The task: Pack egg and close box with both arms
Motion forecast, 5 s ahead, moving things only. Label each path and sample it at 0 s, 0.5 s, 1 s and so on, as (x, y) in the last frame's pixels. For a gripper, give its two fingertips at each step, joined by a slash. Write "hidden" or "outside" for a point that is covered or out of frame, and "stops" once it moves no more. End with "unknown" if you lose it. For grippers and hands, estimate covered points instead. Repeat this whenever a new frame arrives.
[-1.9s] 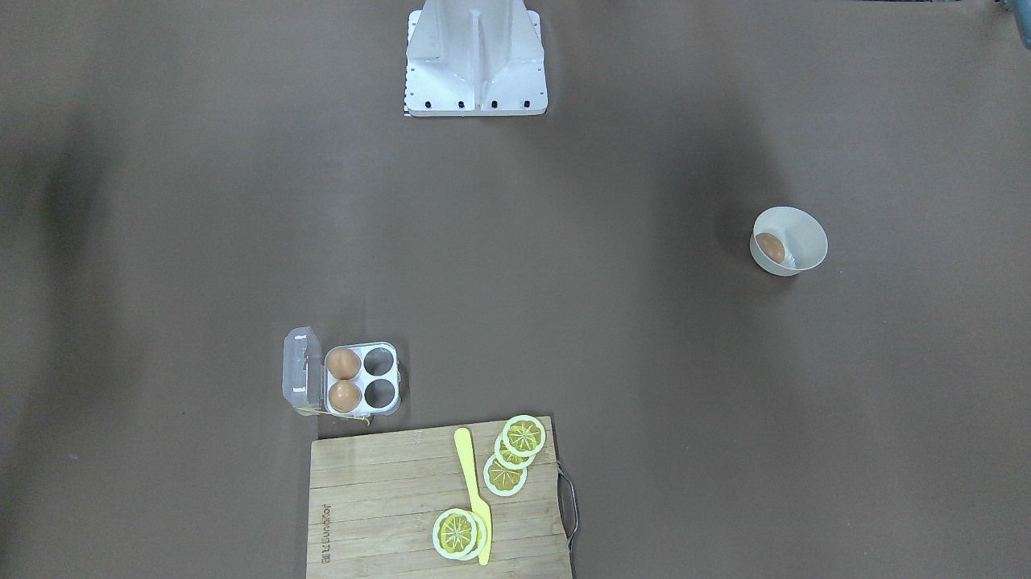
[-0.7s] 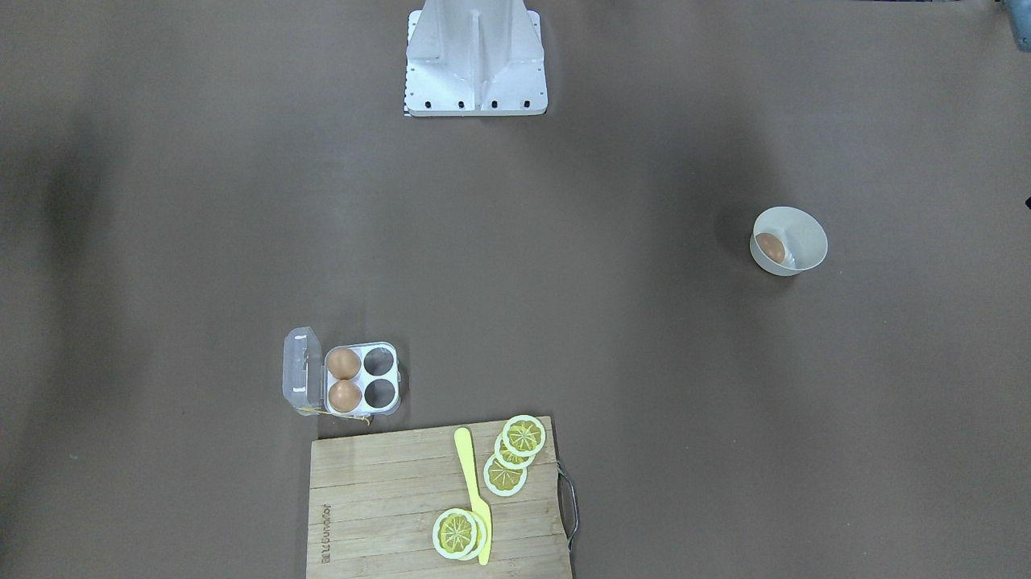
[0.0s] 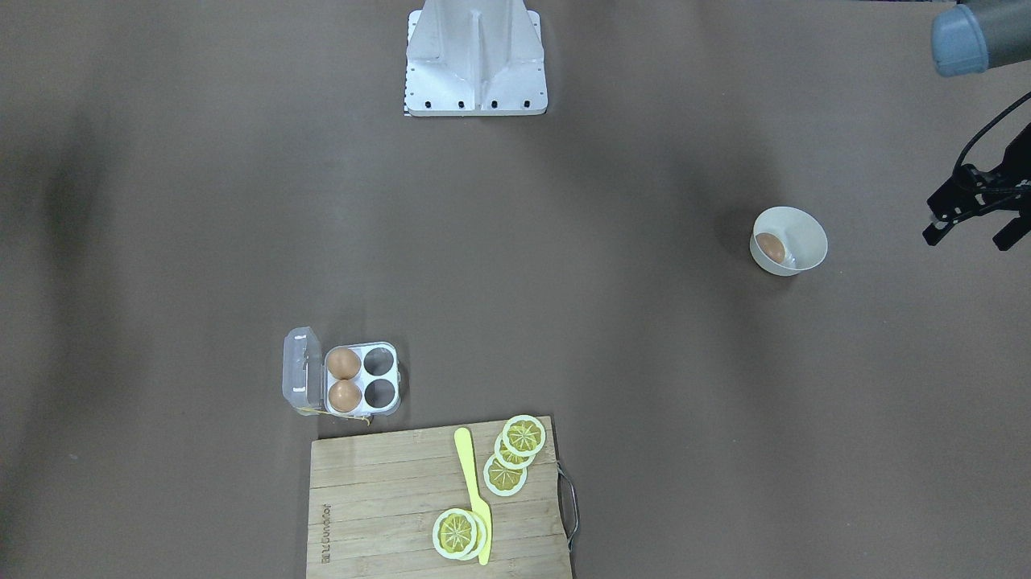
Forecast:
robot's left gripper: (997, 247)/(931, 241) (929, 260)/(865, 256) (883, 250)/(824, 246) (845, 239)/(791, 235) (820, 232)/(769, 227) (808, 233)/(765, 228) (810, 237)/(768, 233) (808, 241)/(766, 236) stops

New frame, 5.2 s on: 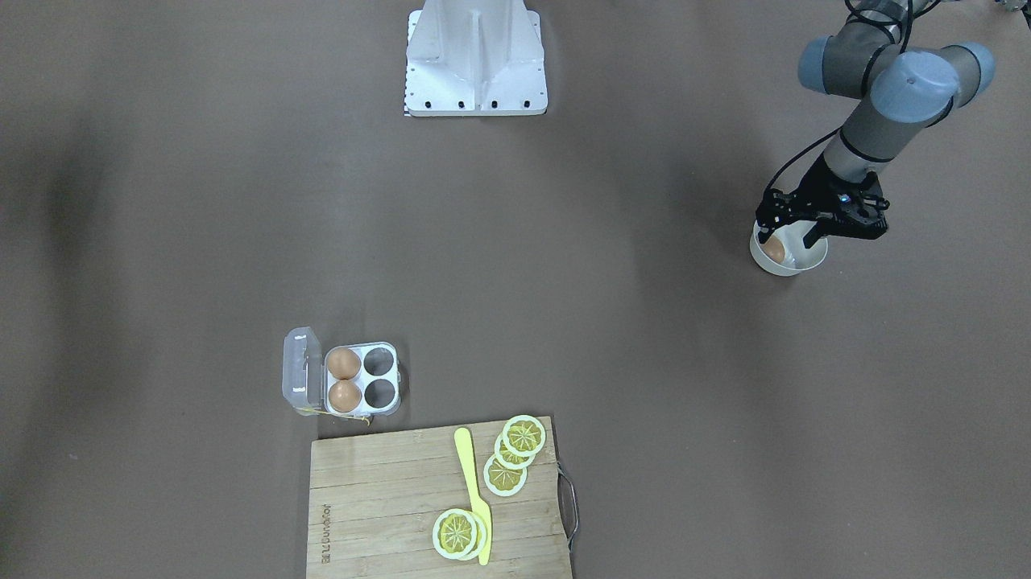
brown egg: (770, 248) (770, 248) (770, 248) (774, 249) (776, 251) (776, 251) (776, 251) (776, 250) (770, 241) (737, 252) (674, 283)
robot's left gripper: (804, 245)/(762, 240) (801, 240)/(759, 235) (801, 241)/(759, 235) (801, 246)/(759, 241) (800, 248)/(759, 244) (794, 254)/(754, 249) (788, 257)/(756, 253) (783, 256)/(757, 253) (774, 243)/(749, 238) (765, 253)/(737, 248) (697, 285)/(666, 279)

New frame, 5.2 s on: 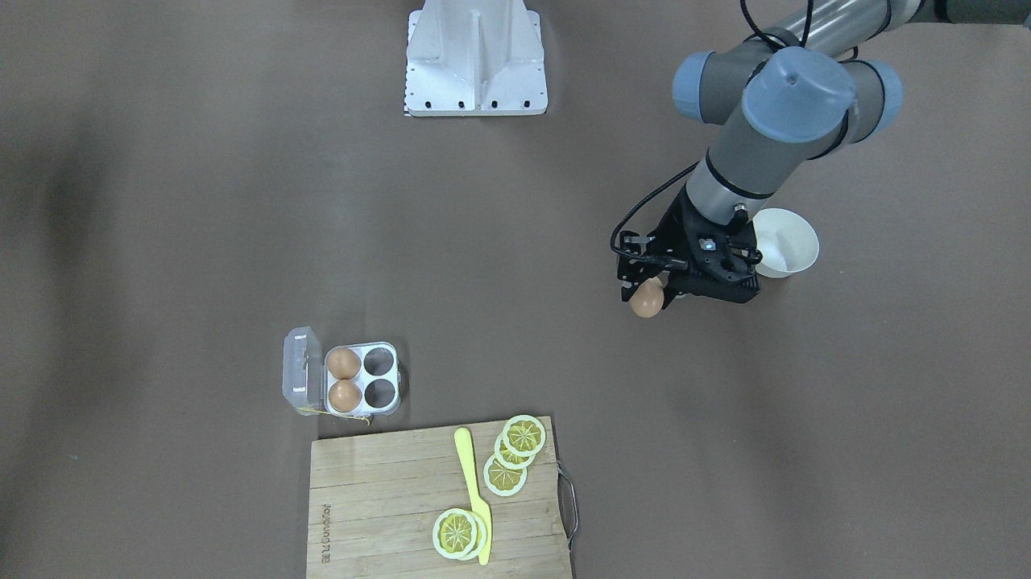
brown egg: (646, 298) (567, 314) (489, 330) (438, 339) (412, 341) (388, 343) (381, 345) (375, 348) (371, 354) (366, 360) (367, 366)
robot's left gripper: (659, 303)/(627, 296) (552, 320)/(519, 310) (475, 340)/(442, 328) (452, 356)/(421, 341) (441, 357)/(415, 339) (409, 355)/(385, 334) (396, 359)/(375, 338) (396, 357)/(377, 337) (381, 359)/(363, 339) (384, 374)/(365, 354) (387, 382)/(369, 362)

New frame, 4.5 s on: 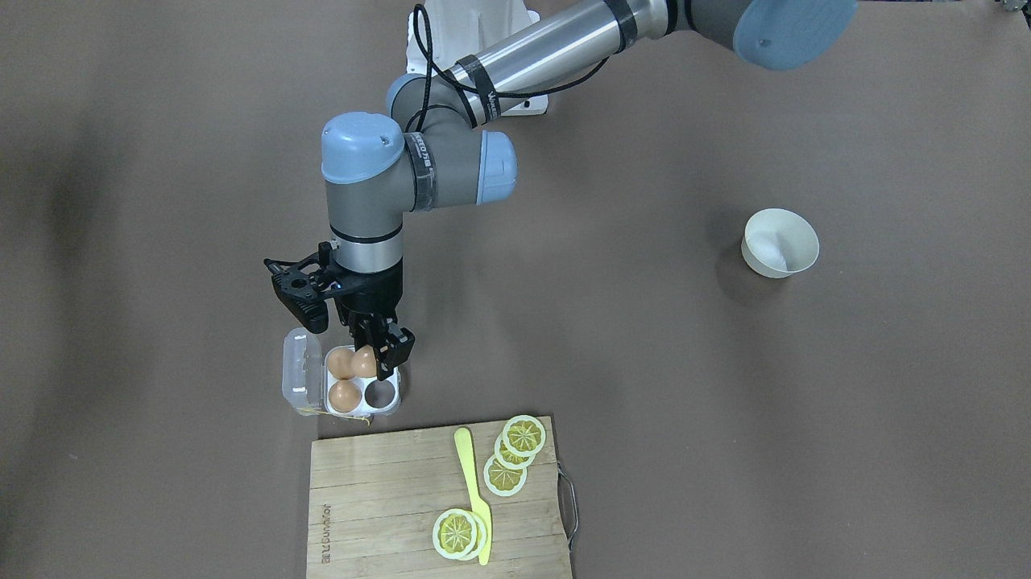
brown egg: (366, 360) (367, 366) (365, 368) (367, 374) (372, 384) (377, 394) stops
robot's left gripper: (385, 375)/(366, 355) (387, 382)/(369, 363) (385, 382)/(366, 363) (386, 383)/(361, 357) (390, 382)/(357, 350) (441, 371)/(396, 332) (606, 321)/(547, 282) (779, 267)/(707, 240) (930, 255)/(859, 239) (1024, 258)/(957, 246) outside/(1005, 244)

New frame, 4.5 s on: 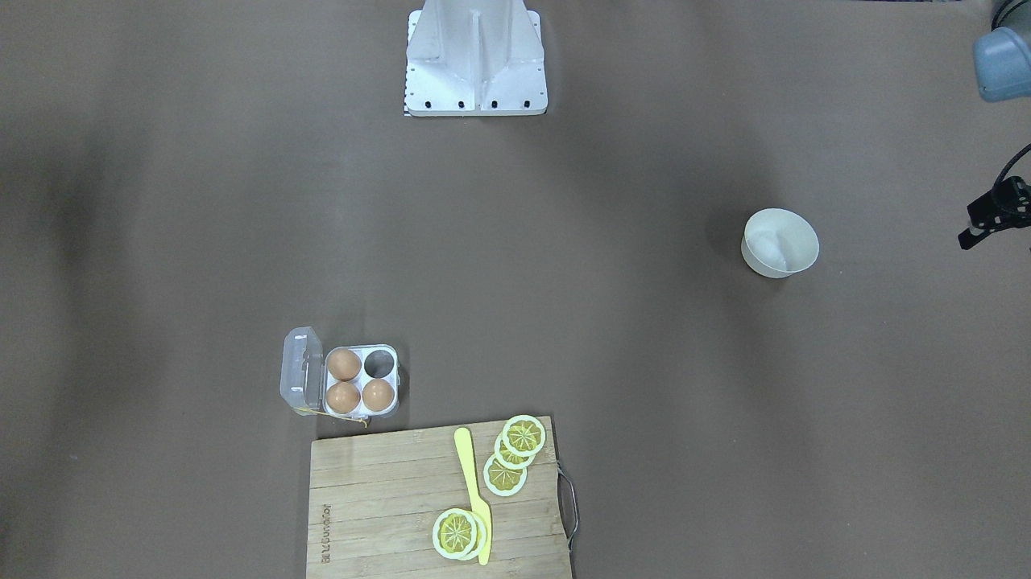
robot's left gripper: (1029, 257)/(962, 245) outside/(1007, 244) outside/(1025, 241) outside/(1028, 245) outside outside outside outside outside outside outside
robot's right gripper: outside outside outside outside outside outside outside (67, 309)/(26, 321) (114, 361)/(113, 361) (188, 375)/(188, 375) (243, 379)/(243, 379)

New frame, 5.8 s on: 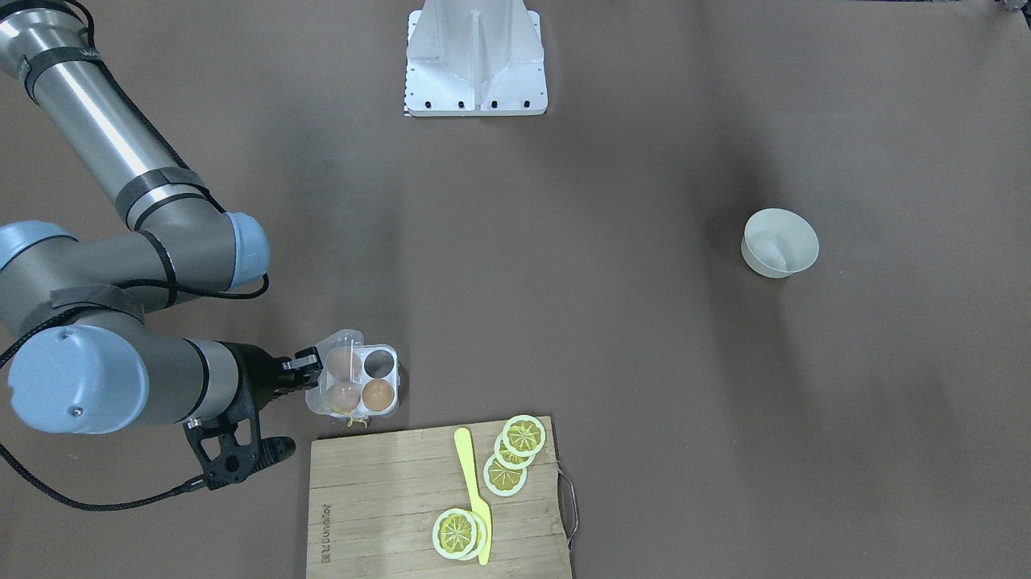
robot's right gripper: (314, 378)/(314, 378) (332, 383)/(332, 383) (276, 406)/(260, 412) (166, 411)/(103, 428) (51, 383)/outside outside outside outside outside outside outside

